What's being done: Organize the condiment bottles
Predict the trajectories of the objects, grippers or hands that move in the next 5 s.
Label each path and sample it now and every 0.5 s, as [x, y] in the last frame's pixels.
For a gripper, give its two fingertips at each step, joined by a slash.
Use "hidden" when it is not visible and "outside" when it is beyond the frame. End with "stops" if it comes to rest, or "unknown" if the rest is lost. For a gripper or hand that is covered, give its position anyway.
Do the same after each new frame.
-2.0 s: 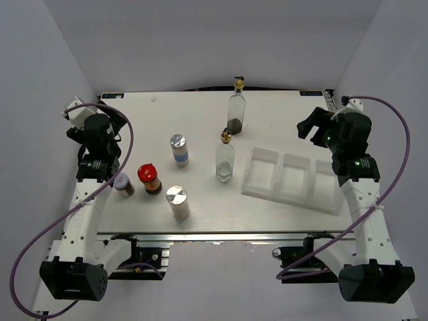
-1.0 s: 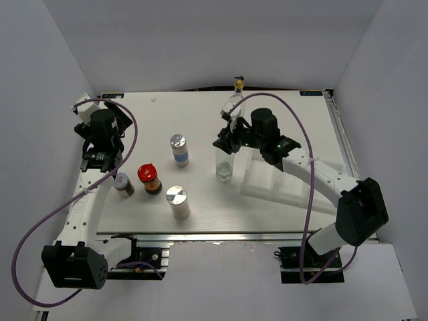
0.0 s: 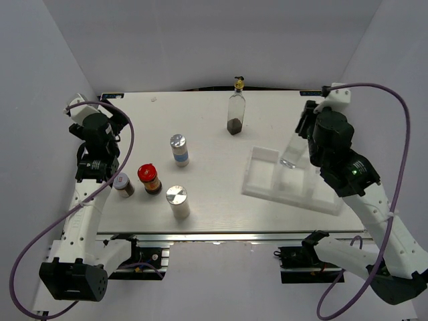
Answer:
clear glass bottle with gold spout: [298, 144] [335, 162] stops
glass bottle with dark contents: [236, 110] [236, 110] [236, 110] [236, 110] [236, 110] [236, 110] [236, 110] [236, 110] [236, 110] [241, 109] [265, 119]
robot's left gripper: [97, 125]/[117, 109] [99, 126]/[119, 111] [100, 126]/[120, 112] [98, 127]/[118, 112] [97, 129]/[117, 113] [97, 129]/[117, 113] [105, 127]/[125, 112] [143, 129]/[163, 120] [147, 130]/[168, 123] [146, 128]/[167, 121] [150, 123]/[171, 117]
robot's right gripper: [303, 112]/[315, 113] [352, 131]/[362, 136] [346, 136]/[356, 141] [348, 137]/[356, 143] [339, 133]/[358, 149] [344, 126]/[366, 142] [311, 105]/[338, 109] [239, 105]/[257, 98] [227, 82]/[238, 77] [230, 82]/[237, 79] [259, 82]/[268, 78]

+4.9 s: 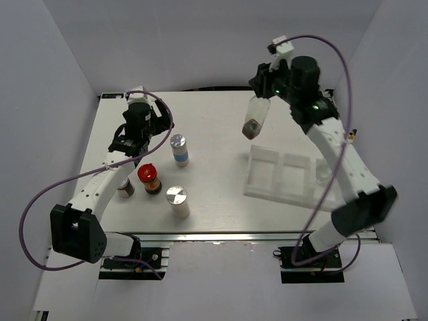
glass bottle with dark contents: [258, 112] [311, 170] [334, 178] [333, 172] [333, 177] stops
robot's left gripper: [149, 123]/[170, 117] [154, 118]/[175, 112] [156, 117]/[176, 112] [156, 117]/[176, 113] [156, 117]/[177, 113] [157, 119]/[177, 115] [155, 119]/[176, 115] [154, 119]/[175, 113] [131, 135]/[152, 123] [126, 172]/[147, 160] [129, 172]/[151, 161]
robot's right gripper: [251, 80]/[259, 77] [310, 125]/[321, 125] [342, 141]/[354, 145] [350, 137]/[361, 141] [347, 141]/[358, 146] [340, 146]/[351, 151] [341, 141]/[364, 156] [345, 107]/[376, 117] [234, 133]/[252, 119] [194, 163]/[203, 147] [167, 150]/[176, 136]

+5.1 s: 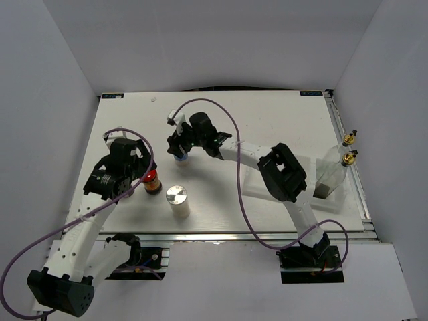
blue-label shaker with silver lid: [179, 150] [206, 146] [265, 150] [290, 164] [300, 166] stops
robot's left gripper: [129, 171]/[151, 161] [130, 164]/[152, 154] [150, 155]/[170, 147] [163, 157]/[183, 151] [171, 145]/[190, 140] [173, 141]/[192, 136] [172, 142]/[191, 137] [169, 145]/[188, 140] [165, 145]/[185, 140] [157, 149]/[177, 141] [139, 166]/[160, 156]
robot's right gripper: [167, 150]/[175, 138] [178, 138]/[188, 128] [262, 146]/[278, 144] [283, 151]/[300, 153] [297, 154]/[313, 158] [297, 159]/[313, 163] [296, 162]/[312, 166] [297, 157]/[312, 163] [295, 150]/[317, 157] [272, 134]/[295, 131] [200, 206]/[206, 186]

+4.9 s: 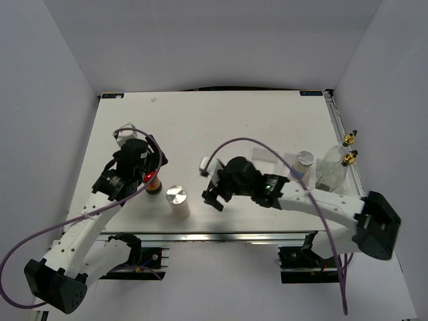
beige shaker with silver lid: [178, 202] [179, 202] [198, 197] [266, 175] [302, 178] [298, 177] [295, 177] [295, 178] [298, 179] stops
robot's left gripper: [141, 163]/[162, 154] [134, 171]/[155, 160] [134, 169]/[155, 158] [142, 164]/[162, 154] [141, 168]/[162, 158] [138, 170]/[159, 159] [137, 168]/[157, 157] [131, 170]/[152, 158] [131, 180]/[152, 168] [131, 180]/[152, 169] [129, 177]/[150, 165]
robot's right gripper: [204, 201]/[211, 180] [175, 211]/[179, 190] [185, 206]/[193, 189] [265, 175]/[286, 173] [297, 166]/[317, 172] [290, 167]/[308, 172] [286, 167]/[308, 173] [279, 165]/[301, 166] [268, 163]/[288, 161] [269, 157]/[291, 155] [266, 157]/[288, 156]

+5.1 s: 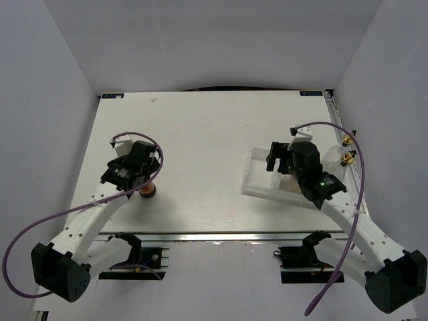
red-lidded sauce jar: [144, 183] [144, 183] [144, 183] [146, 182] [185, 157] [250, 149] [266, 153] [265, 153] stops
robot's left gripper: [129, 176]/[150, 163] [128, 173]/[149, 161] [128, 174]/[149, 163] [134, 180]/[150, 171] [176, 149]/[194, 146] [248, 135]/[265, 141] [258, 144]/[274, 151] [258, 142]/[273, 149] [258, 141]/[277, 150] [253, 130]/[274, 139] [125, 152]/[147, 140]
robot's right gripper: [268, 157]/[289, 157] [278, 161]/[301, 163] [266, 156]/[288, 154] [256, 162]/[277, 156] [259, 160]/[280, 153] [288, 146]/[311, 145] [312, 145]/[336, 154] [312, 145]/[336, 155] [312, 146]/[336, 155] [299, 146]/[324, 151] [269, 141]/[293, 141]

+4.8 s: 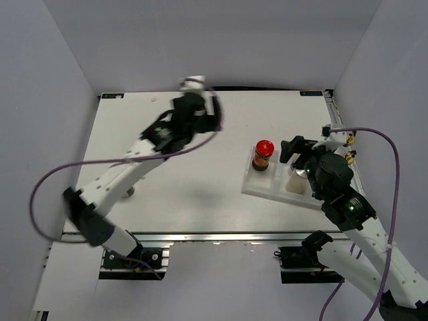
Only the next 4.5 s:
small white-lidded spice jar: [123, 185] [123, 185] [137, 179] [160, 169] [229, 167] [260, 167] [260, 172] stops
robot's left gripper: [194, 118]/[219, 117] [107, 179]/[126, 164] [110, 187]/[126, 172] [130, 178]/[143, 168] [226, 151]/[243, 156] [255, 156]/[269, 165] [256, 164]/[270, 173] [256, 160]/[274, 171] [215, 129]/[239, 134] [124, 132]/[147, 120]
robot's right gripper: [282, 141]/[306, 143] [265, 140]/[288, 139] [264, 141]/[287, 140] [266, 142]/[289, 141] [291, 137]/[316, 142] [306, 137]/[330, 145] [307, 140]/[332, 148] [306, 141]/[331, 149] [296, 135]/[321, 142] [274, 132]/[298, 136]

